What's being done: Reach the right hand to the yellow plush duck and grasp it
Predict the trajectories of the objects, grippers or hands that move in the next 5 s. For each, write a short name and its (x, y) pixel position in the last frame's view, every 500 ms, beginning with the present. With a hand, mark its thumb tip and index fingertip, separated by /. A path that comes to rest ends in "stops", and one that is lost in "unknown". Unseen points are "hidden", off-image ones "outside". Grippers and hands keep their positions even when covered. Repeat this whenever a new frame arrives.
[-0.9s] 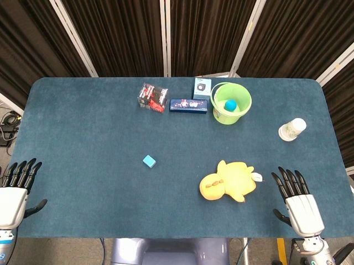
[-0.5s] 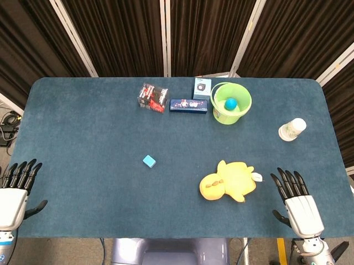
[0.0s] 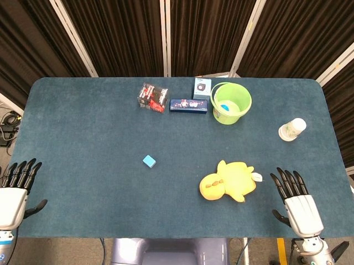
yellow plush duck: (229, 182) (229, 182) (229, 182) (229, 181) (229, 180) (231, 177) (231, 177) (232, 182) (232, 180) (235, 176) (231, 181)
right robot hand: (273, 210)/(271, 174) (263, 202)/(255, 171) (239, 198)/(226, 171) (225, 194)/(211, 169) (222, 192)/(210, 167) (228, 186)/(217, 161) (230, 188)/(219, 163) (217, 200)/(202, 177) (223, 193)/(210, 169) (234, 183)/(223, 159) (227, 193)/(215, 169)

